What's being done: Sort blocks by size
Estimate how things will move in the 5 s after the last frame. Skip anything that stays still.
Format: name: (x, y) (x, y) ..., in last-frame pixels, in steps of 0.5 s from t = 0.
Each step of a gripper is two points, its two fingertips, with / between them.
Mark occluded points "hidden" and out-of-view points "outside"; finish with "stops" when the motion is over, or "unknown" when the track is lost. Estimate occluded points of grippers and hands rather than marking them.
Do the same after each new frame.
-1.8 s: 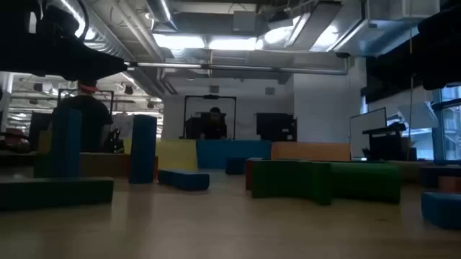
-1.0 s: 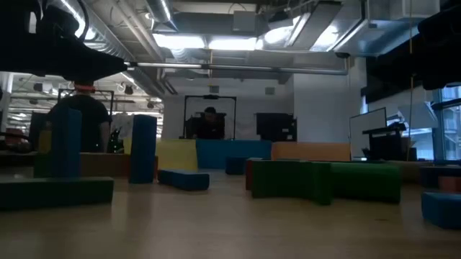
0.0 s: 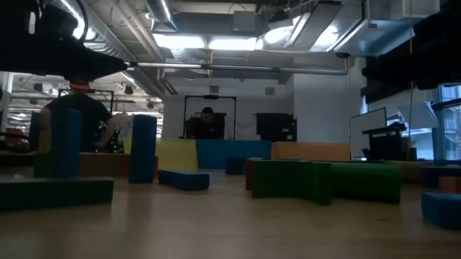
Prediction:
robot's right gripper: (378, 68)/(361, 76) (375, 36)/(360, 48) (367, 35)/(357, 52) (362, 48)/(361, 62) (357, 77)/(367, 83) (370, 121)/(386, 119) (377, 138)/(393, 134) (389, 164)/(405, 160) (395, 174)/(409, 170) (379, 169)/(388, 168) (306, 128)/(313, 131)

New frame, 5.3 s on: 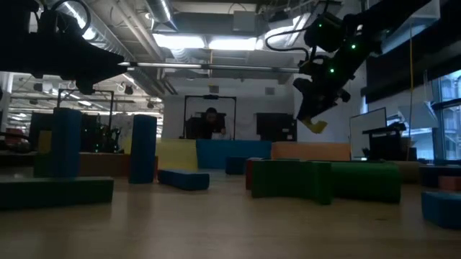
yellow arch block: (313, 124) (315, 135) hidden hidden hidden hidden hidden hidden hidden hidden hidden
robot's left gripper: (126, 71)/(124, 64) (126, 71)/(124, 63) (119, 79)/(117, 72) (117, 64)/(110, 53) (138, 56)/(132, 43) (139, 83)/(140, 71) (146, 96)/(150, 83) (145, 103)/(150, 91) (140, 129)/(146, 120) (139, 137)/(146, 130) (139, 156)/(143, 152)
robot's right gripper: (300, 119)/(307, 119) (301, 132)/(308, 132) (299, 133)/(308, 132) stops

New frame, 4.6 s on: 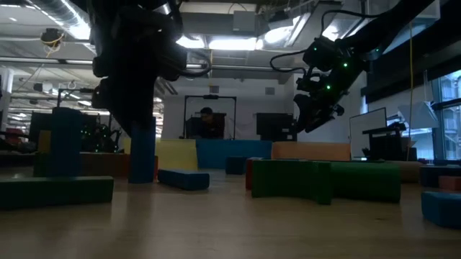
long blue block: (143, 149) (143, 149) (152, 136) (189, 90) (220, 94) (223, 121) hidden hidden hidden hidden hidden
small dark green block: (288, 166) (288, 166) (288, 166) (288, 166) (288, 166) (288, 166) (288, 166) (288, 166) (290, 166) (287, 157) (250, 109)
robot's left gripper: (141, 139)/(148, 131) (139, 157)/(142, 155) (146, 141)/(148, 139) (196, 97)/(198, 94) (224, 98)/(226, 97) (221, 136)/(225, 136) (222, 124)/(229, 123) (213, 78)/(220, 73) (174, 67)/(176, 59) (118, 78)/(117, 69) (68, 81)/(70, 73)
robot's right gripper: (297, 133)/(307, 132) (297, 133)/(307, 132) (296, 131)/(306, 131) (278, 110)/(284, 117) (275, 108)/(278, 115) (292, 128)/(297, 127) (293, 152)/(299, 147) (294, 167)/(299, 161) (294, 173)/(297, 170) (291, 162)/(294, 161) (246, 108)/(248, 113)

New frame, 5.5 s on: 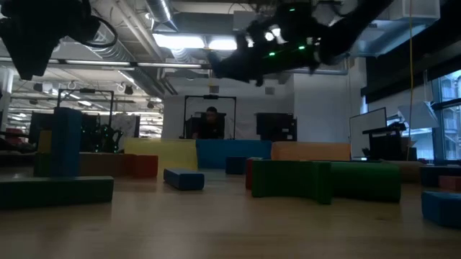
small dark green block: (214, 60) (164, 94) hidden hidden hidden hidden hidden hidden hidden hidden hidden
robot's left gripper: (30, 79)/(39, 76) (14, 77)/(29, 76) outside outside outside outside outside outside outside outside outside
robot's right gripper: (211, 70)/(216, 74) (165, 99)/(173, 102) (164, 107)/(172, 109) (169, 96)/(176, 99) (184, 57)/(190, 61) (189, 70)/(195, 72) (193, 76)/(197, 77) (194, 79)/(198, 79) (195, 80)/(199, 81) (202, 72)/(206, 72) (218, 62)/(221, 61)

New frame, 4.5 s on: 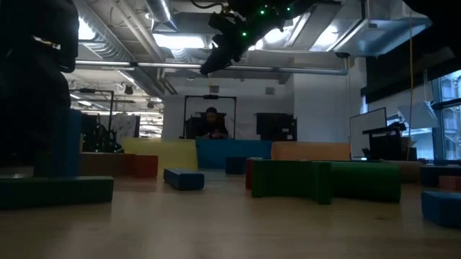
yellow cylinder block: hidden hidden hidden (28, 115) (111, 83) (148, 92) (159, 109) (161, 129) (156, 142) hidden hidden
robot's left gripper: outside outside outside outside/(18, 113) (111, 84)/(123, 82) (151, 93)/(159, 93) (156, 114)/(163, 115) (154, 129)/(160, 132) (150, 137)/(159, 141) (155, 120)/(163, 122) (160, 105)/(169, 105)
robot's right gripper: (202, 72)/(206, 72) (218, 62)/(221, 61) (239, 44)/(242, 44) (259, 54)/(260, 53) (274, 63)/(275, 63) (268, 51)/(268, 58) (267, 83)/(266, 87) (250, 107)/(250, 109) (242, 113)/(242, 114) (237, 146)/(238, 144) (236, 172)/(237, 168)

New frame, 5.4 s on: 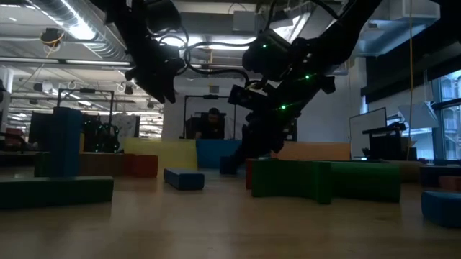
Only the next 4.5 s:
small dark blue block: (229, 165) (238, 137) (274, 113) (294, 123) hidden hidden hidden hidden hidden hidden
robot's left gripper: (164, 103)/(173, 103) (168, 92)/(176, 92) (173, 71)/(177, 62) (162, 41)/(160, 22) outside (27, 34)/outside outside (46, 116)/(70, 103) (62, 121)/(86, 110) (56, 139)/(79, 132)
robot's right gripper: (232, 167)/(232, 166) (242, 135)/(242, 134) (280, 115)/(279, 113) (298, 124)/(298, 122) (297, 127)/(297, 124) stops

